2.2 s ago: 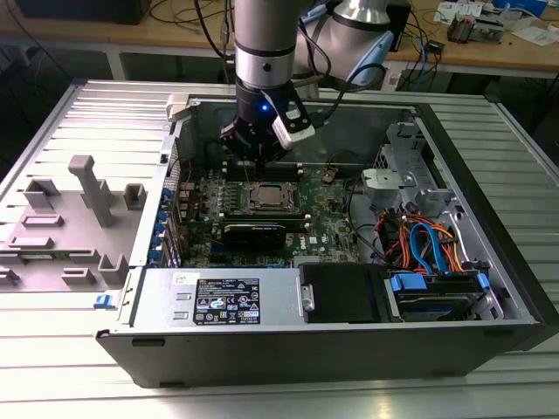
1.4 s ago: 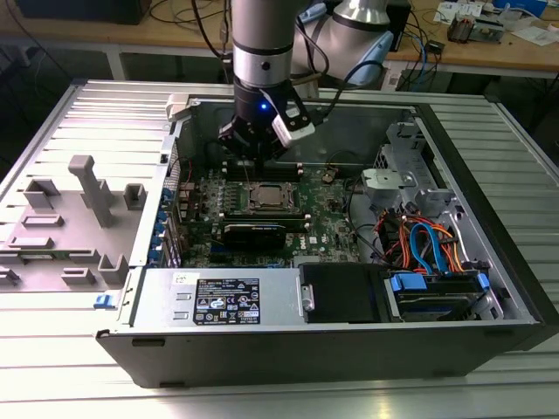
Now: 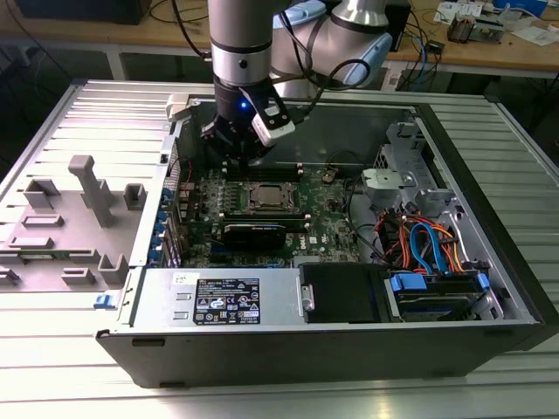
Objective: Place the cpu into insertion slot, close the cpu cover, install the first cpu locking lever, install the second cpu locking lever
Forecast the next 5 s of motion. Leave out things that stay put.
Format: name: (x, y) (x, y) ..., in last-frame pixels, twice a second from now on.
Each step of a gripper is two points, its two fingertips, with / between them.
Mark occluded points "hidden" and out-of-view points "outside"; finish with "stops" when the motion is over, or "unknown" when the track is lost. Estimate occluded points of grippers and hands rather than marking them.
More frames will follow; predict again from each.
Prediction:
gripper: (244, 174)/(243, 174) (241, 173)/(241, 174) (238, 173)/(238, 173) (236, 172)/(235, 173) (236, 172)/(235, 172) (236, 172)/(235, 172) (236, 171)/(235, 171) (236, 169)/(236, 169) (235, 167)/(235, 167) stops

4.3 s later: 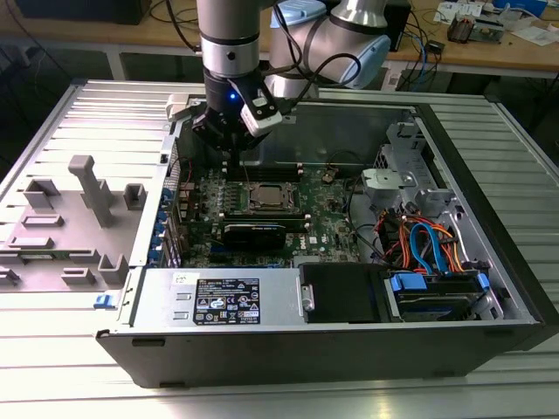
gripper: (235, 165)/(235, 165) (235, 163)/(235, 163) (236, 162)/(236, 162) (242, 162)/(242, 162) (248, 162)/(247, 162) (250, 163)/(249, 163) (250, 163)/(250, 163) (250, 163)/(250, 163) (251, 164)/(251, 164) stops

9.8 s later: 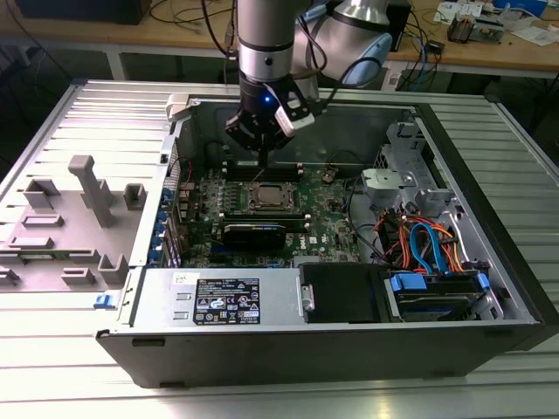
metal cpu locking lever: (258, 175) (259, 176) (260, 176) (261, 176) (262, 177) (263, 177) (265, 178) stops
gripper: (263, 165)/(262, 165) (264, 165)/(264, 165) (266, 166)/(266, 166) (268, 168)/(268, 168) (271, 169)/(271, 169) (273, 170)/(273, 170) (275, 171)/(275, 171) (276, 173)/(275, 173) (276, 175)/(276, 175) stops

